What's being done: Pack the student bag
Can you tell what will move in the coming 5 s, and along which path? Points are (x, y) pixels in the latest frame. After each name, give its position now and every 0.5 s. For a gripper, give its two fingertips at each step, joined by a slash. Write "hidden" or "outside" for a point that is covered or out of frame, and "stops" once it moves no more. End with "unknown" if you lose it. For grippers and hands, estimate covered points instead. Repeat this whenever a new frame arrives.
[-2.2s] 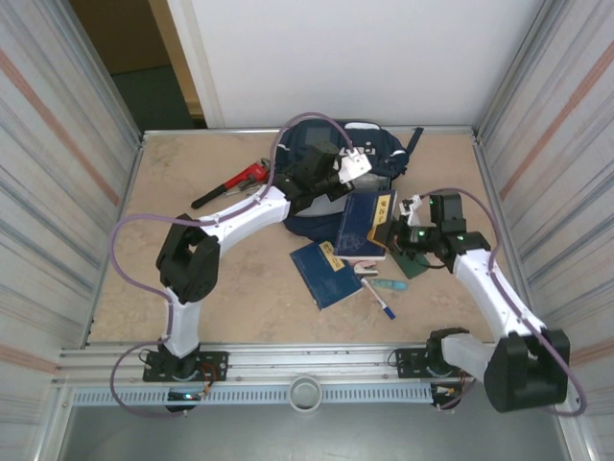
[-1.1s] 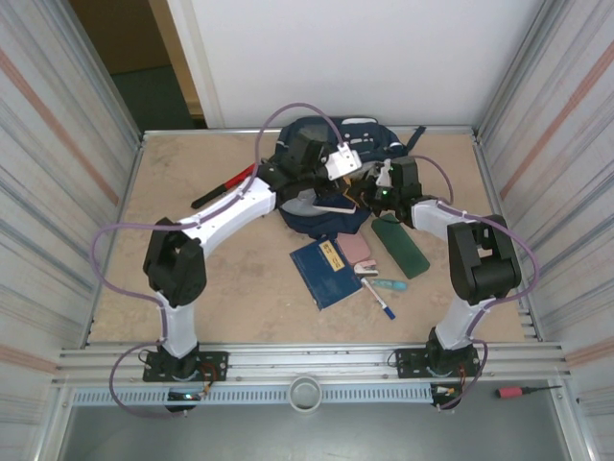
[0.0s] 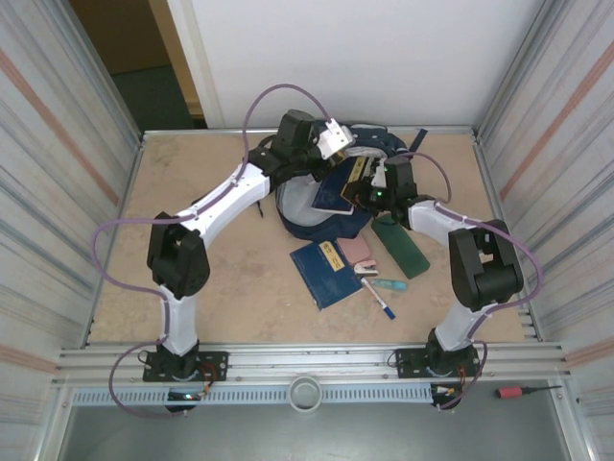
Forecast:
dark navy book with yellow label: (342, 184) (334, 166) (330, 173) (337, 166) hidden hidden hidden hidden hidden hidden hidden
blue book with yellow label: (326, 273) (326, 273) (326, 273) (326, 273) (312, 272) (298, 272) (296, 271) (296, 267) (296, 250) (295, 233) (295, 218)
left gripper: (343, 156)/(341, 158) (347, 143)/(344, 146) (346, 143)/(343, 146) (348, 168)/(341, 176) (308, 208)/(304, 217) (270, 247)/(270, 256) (280, 266)/(280, 272) (282, 269)/(282, 274) (284, 253)/(283, 258) (285, 238)/(285, 242) (290, 223)/(289, 227)
right gripper: (342, 192)/(342, 196) (332, 167)/(333, 171) (339, 161)/(335, 175) (331, 220)/(330, 231) (307, 256)/(309, 266) (288, 278)/(291, 287) (300, 266)/(300, 273) (302, 261)/(302, 267) (307, 245)/(307, 250) (312, 229)/(312, 233) (313, 218)/(313, 222)

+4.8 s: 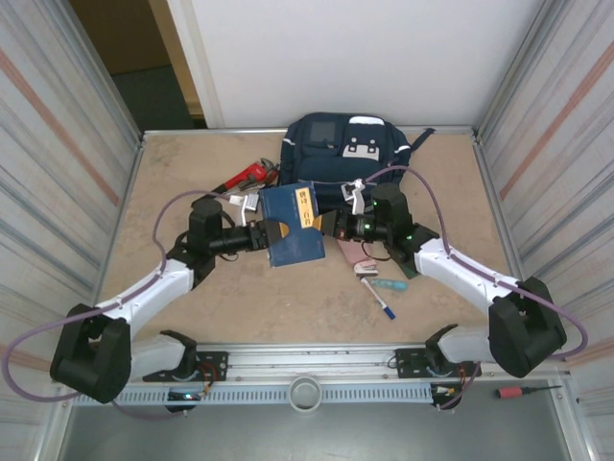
blue book with yellow label: (293, 224) (297, 209) (308, 196) (382, 178) (403, 184) (401, 190) (401, 203) (376, 205) (352, 206) (346, 181) (342, 168)
left gripper: (289, 229)/(288, 232) (293, 215)/(292, 219) (303, 204)/(302, 208) (330, 195)/(325, 206) (349, 206)/(343, 212) (351, 205)/(347, 208) (351, 199)/(348, 202) (352, 177)/(349, 180) (352, 156)/(349, 158) (349, 152)/(347, 155) (348, 151)/(345, 154)
right gripper: (313, 222)/(313, 226) (313, 211)/(313, 215) (317, 205)/(317, 209) (382, 189)/(383, 193) (403, 195)/(404, 199) (401, 200)/(402, 204) (401, 210)/(402, 214) (378, 211)/(379, 215) (355, 212)/(356, 216) (347, 184)/(348, 188) (345, 173)/(346, 178)

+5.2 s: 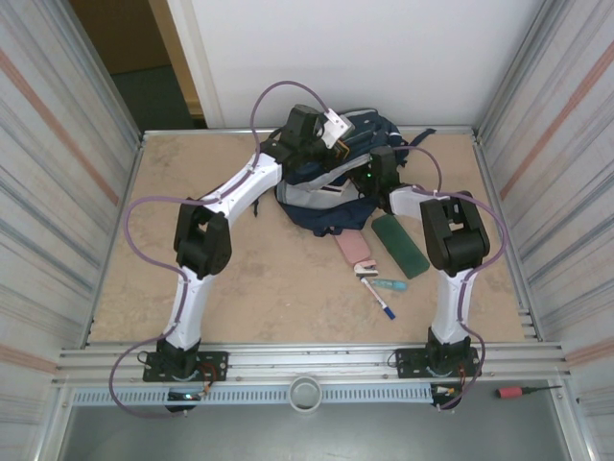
navy backpack: (339, 171) (339, 172) (339, 172) (339, 172) (339, 172) (343, 170) (352, 169) (353, 168) (338, 166) (322, 171) (322, 174)
pink pencil case: (352, 243) (352, 243) (352, 243) (352, 243) (353, 243) (361, 243) (373, 241) stops
red pipe wrench: (234, 182) (234, 182) (234, 182) (234, 182) (234, 182) (234, 182) (234, 182) (234, 182) (224, 187) (214, 193) (214, 193)
left gripper: (348, 151)/(345, 154) (348, 151)/(345, 154) (348, 151)/(345, 154) (349, 153)/(347, 156) (351, 156)/(348, 159) (355, 158)/(353, 161) (367, 157)/(365, 160) (369, 157)/(366, 159) (357, 158)/(354, 161) (343, 160)/(340, 167) (309, 173)/(307, 184)
right gripper: (346, 171)/(347, 176) (344, 181)/(342, 190) (330, 188)/(330, 193) (355, 190)/(355, 195) (377, 185)/(375, 192) (389, 168)/(389, 172) (403, 158)/(403, 162) (402, 153)/(402, 156) (384, 143)/(384, 147) (379, 143)/(378, 149) (375, 171)/(374, 179)

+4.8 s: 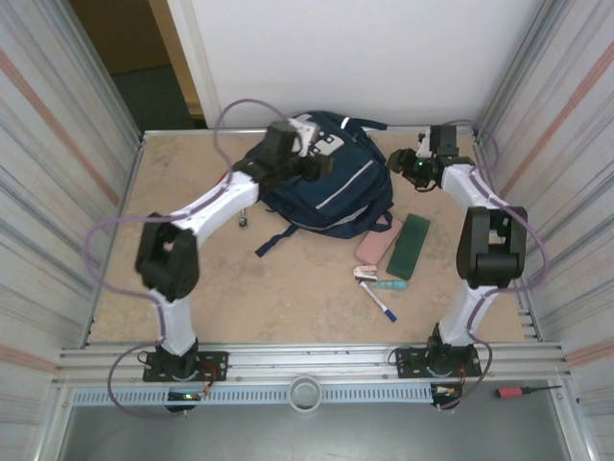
navy backpack: (322, 175) (322, 174) (324, 165) stops
left gripper: (334, 161)/(330, 173) (272, 191)/(272, 200) (280, 187)/(280, 195) (281, 188)/(281, 195) (277, 190)/(277, 194) (286, 192)/(286, 196) (287, 200)/(287, 204) (287, 200)/(287, 204) (287, 199)/(287, 203) (286, 199)/(286, 203) (282, 198)/(282, 201)
right gripper: (390, 158)/(389, 166) (354, 190)/(353, 199) (366, 170)/(365, 178) (367, 166)/(366, 175) (339, 193)/(338, 202) (353, 193)/(352, 200) (323, 211)/(323, 221) (307, 217)/(310, 221) (296, 212)/(301, 213) (303, 213)/(308, 212) (324, 217)/(326, 219)

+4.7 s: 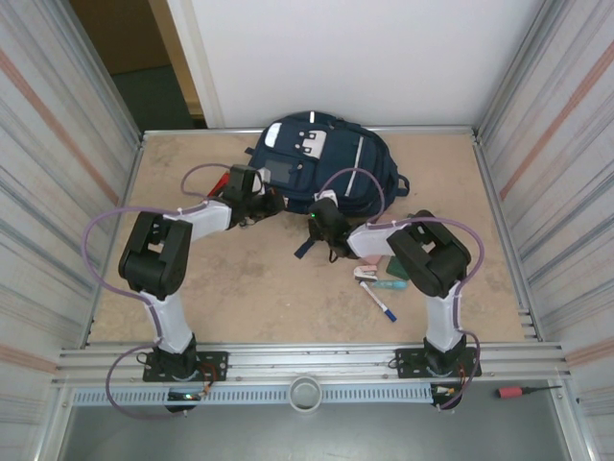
navy backpack: (324, 164) (320, 164) (318, 165) (314, 166) (310, 166) (308, 166) (306, 167) (304, 168) (300, 169) (296, 170) (294, 170)
left gripper: (286, 199)/(286, 203) (279, 197)/(279, 201) (273, 190)/(273, 197) (302, 208)/(300, 217) (318, 222)/(316, 228) (312, 220)/(310, 223) (305, 217)/(303, 221) (299, 215)/(297, 219) (310, 217)/(307, 223) (323, 221)/(320, 227) (303, 218)/(301, 222)
right gripper: (310, 216)/(314, 215) (334, 217)/(335, 221) (340, 220)/(340, 226) (334, 220)/(334, 224) (336, 217)/(336, 220) (342, 213)/(342, 217) (344, 211)/(344, 215) (347, 209)/(347, 213) (344, 209)/(344, 213) (340, 208)/(340, 212) (347, 204)/(347, 207)

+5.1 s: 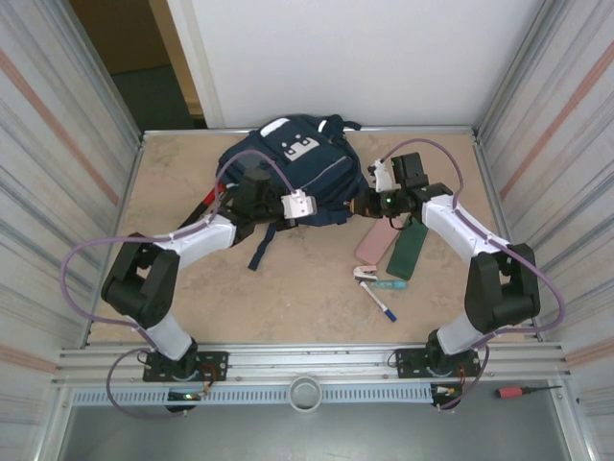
navy backpack: (294, 170) (291, 171) (291, 171) (287, 171) (284, 172) (283, 176) (282, 180) stops
left gripper: (299, 217)/(297, 221) (327, 221)/(324, 229) (317, 219)/(315, 223) (300, 216)/(298, 220) (283, 213)/(281, 217) (307, 209)/(304, 218) (319, 209)/(317, 216) (310, 206)/(307, 213) (302, 204)/(298, 210) stops
right gripper: (348, 203)/(348, 206) (339, 208)/(339, 212) (340, 207)/(340, 211) (340, 200)/(340, 204) (340, 193)/(340, 197) (333, 193)/(333, 197) (331, 197)/(331, 201) (332, 197)/(332, 201) (330, 196)/(330, 200) (322, 198)/(323, 206) (339, 196)/(340, 205)

